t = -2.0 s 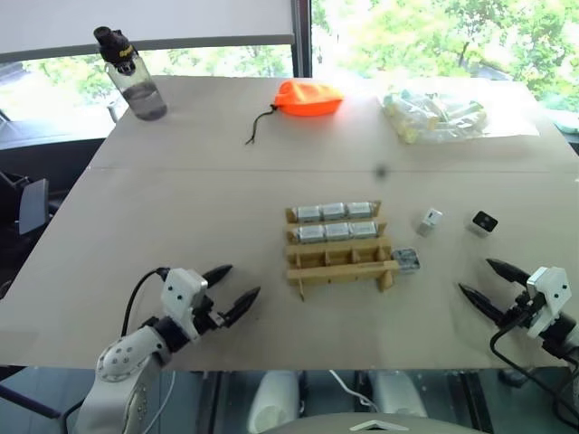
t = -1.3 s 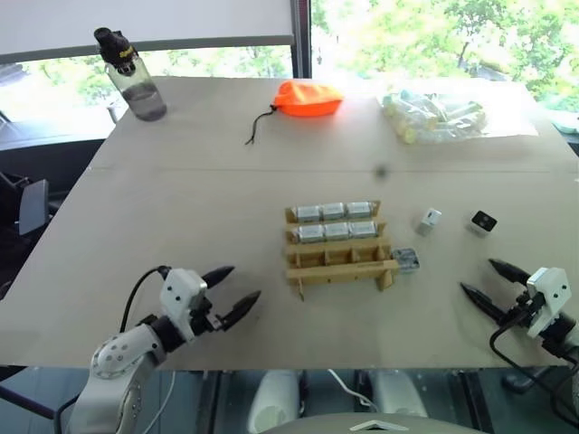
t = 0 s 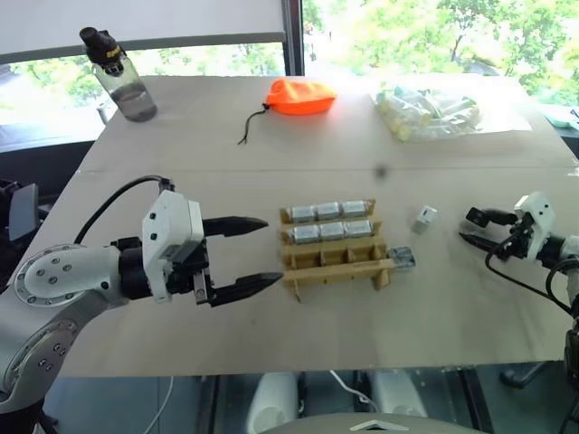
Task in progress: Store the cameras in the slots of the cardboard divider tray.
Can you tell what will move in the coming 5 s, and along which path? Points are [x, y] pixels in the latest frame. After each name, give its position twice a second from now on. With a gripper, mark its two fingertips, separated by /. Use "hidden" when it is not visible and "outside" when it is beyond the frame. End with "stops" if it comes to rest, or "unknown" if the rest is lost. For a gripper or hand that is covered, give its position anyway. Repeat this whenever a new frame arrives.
small black and silver camera: [478, 218] [470, 222] [421, 199] [341, 218] [316, 216] [315, 220] [315, 224] [312, 244] [311, 248] [309, 252] [313, 257]
left gripper: [269, 224]/[283, 275] [275, 222]/[288, 274] [304, 199]/[318, 236] [318, 186]/[332, 218] [307, 195]/[320, 223] [312, 200]/[324, 225] [317, 208]/[326, 227] [311, 228]/[322, 248] [309, 233]/[319, 254] [307, 240]/[316, 260] [311, 244]/[323, 265]
right gripper: [478, 211]/[458, 232] [472, 216]/[460, 232] [424, 185]/[415, 212] [335, 201]/[339, 229] [307, 200]/[313, 225] [320, 197]/[323, 231] [337, 192]/[337, 238] [447, 273]/[435, 319] [461, 271]/[450, 316] [464, 262]/[458, 309] [461, 262]/[456, 308]

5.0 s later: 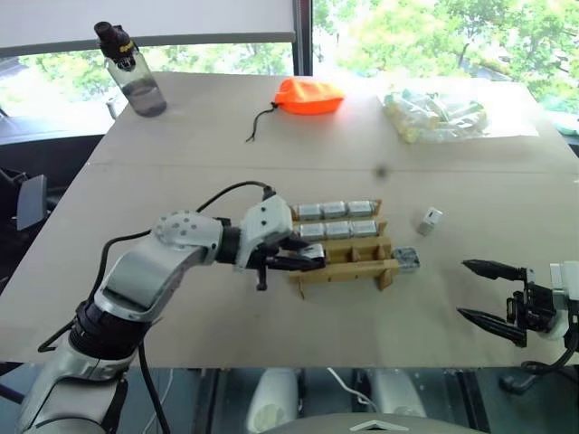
small silver camera: [405, 259] [405, 259] [405, 259] [405, 259] [404, 258] [400, 254] [400, 253] [400, 248] [408, 246] [428, 242] [377, 226]
left gripper: [311, 244]/[323, 265] [310, 242]/[321, 262] [316, 240]/[319, 279] [306, 222]/[309, 266] [289, 208]/[295, 252] [271, 221]/[280, 261] [275, 223]/[282, 268] [278, 221]/[285, 268] [280, 225]/[286, 271] [308, 218]/[310, 264] [347, 206]/[355, 237]
right gripper: [461, 262]/[456, 308] [464, 267]/[458, 314] [462, 264]/[453, 309] [438, 263]/[419, 296] [422, 256]/[394, 281] [421, 247]/[387, 269] [419, 247]/[386, 266] [413, 247]/[387, 256] [421, 246]/[397, 259] [442, 241]/[422, 259] [387, 215]/[379, 242]

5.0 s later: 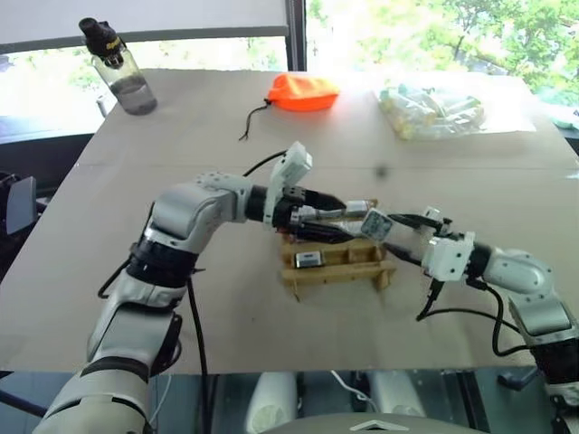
small silver camera: [377, 226] [356, 224] [317, 240] [317, 239] [317, 239] [318, 237] [319, 236] [317, 221] [308, 221] stops
left gripper: [347, 206]/[355, 237] [348, 206]/[356, 239] [353, 215]/[356, 233] [349, 222]/[348, 226] [325, 216]/[323, 220] [323, 222]/[321, 227] [322, 229]/[319, 234] [321, 213]/[321, 231] [289, 212]/[289, 231] [253, 231]/[262, 249] [248, 233]/[259, 250]
right gripper: [387, 215]/[379, 242] [362, 212]/[364, 235] [353, 216]/[353, 234] [355, 217]/[354, 235] [362, 198]/[358, 242] [391, 215]/[379, 256] [421, 232]/[400, 269] [420, 238]/[400, 276] [384, 211]/[362, 248] [332, 205]/[309, 230] [321, 208]/[300, 234]

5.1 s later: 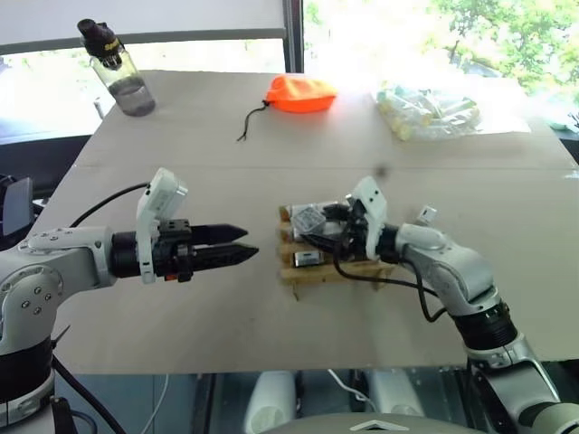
small silver camera: [308, 220] [307, 227] [306, 235] [305, 236] [304, 234] [315, 236] [333, 246] [336, 251] [339, 251] [342, 252] [345, 253]
left gripper: [249, 232]/[260, 250] [248, 233]/[259, 250] [246, 235]/[257, 251] [244, 234]/[255, 250] [244, 233]/[256, 250] [242, 230]/[252, 252] [242, 226]/[246, 260] [248, 231]/[248, 272] [245, 236]/[245, 277] stops
right gripper: [321, 209]/[300, 236] [315, 214]/[300, 248] [307, 217]/[296, 258] [308, 215]/[298, 247] [310, 217]/[304, 238] [320, 222]/[318, 241] [336, 232]/[340, 253] [340, 236]/[346, 258] [344, 237]/[350, 259] [346, 238]/[353, 260] [348, 240]/[354, 262]

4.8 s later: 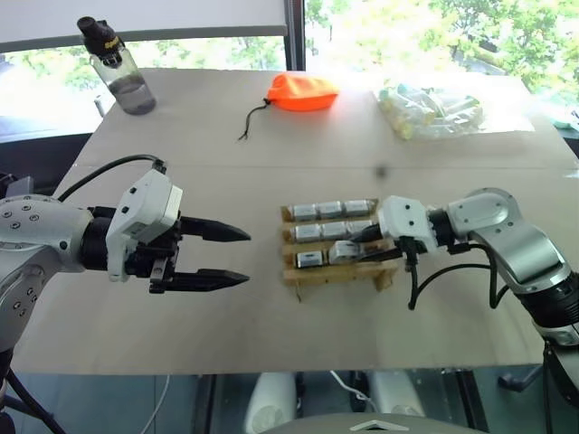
small silver camera: hidden hidden hidden [432, 217] [432, 217] [429, 217] [427, 216] [425, 217] [413, 223] [392, 233] [371, 243]
left gripper: [252, 238]/[250, 278] [252, 237]/[250, 277] [250, 236]/[249, 276] [258, 233]/[257, 273] [267, 232]/[266, 271] [269, 228]/[269, 266] [266, 212]/[269, 249] [262, 194]/[272, 226] [264, 198]/[272, 231] [266, 211]/[271, 247] [268, 224]/[271, 263]
right gripper: [349, 239]/[356, 261] [346, 242]/[352, 263] [343, 224]/[346, 265] [396, 199]/[381, 238] [443, 200]/[410, 213] [446, 208]/[408, 211] [441, 209]/[407, 213] [436, 210]/[413, 214] [422, 214]/[406, 223] [400, 221]/[393, 237] [377, 228]/[380, 251]

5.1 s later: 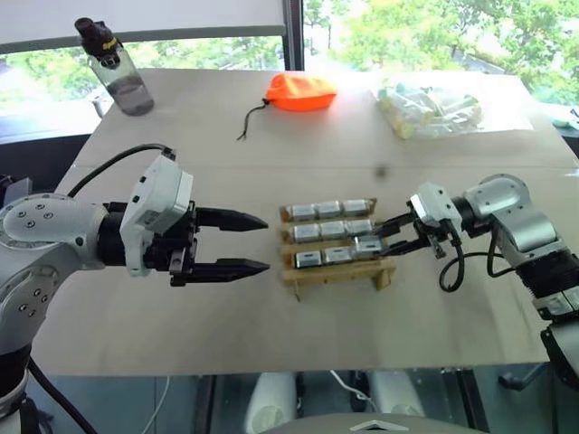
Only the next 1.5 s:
right gripper: [373, 230]/[377, 254] [371, 236]/[378, 257] [369, 240]/[384, 267] [377, 222]/[396, 269]

